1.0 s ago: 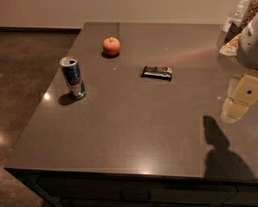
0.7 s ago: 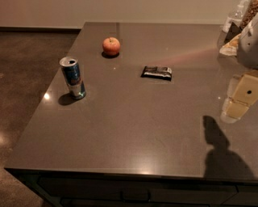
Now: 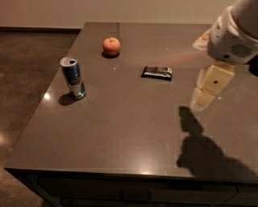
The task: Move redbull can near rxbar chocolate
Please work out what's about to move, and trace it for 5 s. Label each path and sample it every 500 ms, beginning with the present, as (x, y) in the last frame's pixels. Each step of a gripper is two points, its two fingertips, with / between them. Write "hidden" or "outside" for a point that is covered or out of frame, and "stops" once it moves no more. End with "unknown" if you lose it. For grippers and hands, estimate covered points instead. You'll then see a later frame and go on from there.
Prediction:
blue and silver Red Bull can: (73, 78) (73, 78) (73, 78) (73, 78) (73, 78) (73, 78) (73, 78) (73, 78) (73, 78) (74, 77) (82, 70)
robot gripper: (196, 108)/(194, 45) (168, 102)/(169, 42) (140, 99)/(144, 42) (114, 97)/(122, 43) (94, 97)/(104, 45) (81, 95)/(93, 46) (69, 93)/(82, 46) (63, 91)/(76, 49) (61, 84)/(71, 57) (64, 77)/(70, 64) (72, 69)/(77, 57)

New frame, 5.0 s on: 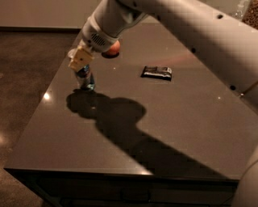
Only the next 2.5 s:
blue and silver Red Bull can: (82, 70) (100, 65) (116, 63) (128, 63) (136, 61) (140, 62)
robot gripper: (72, 69)/(77, 57) (91, 63)/(95, 51) (108, 60)/(111, 49) (121, 59)/(123, 48) (129, 57)/(131, 46) (134, 58)/(135, 47)

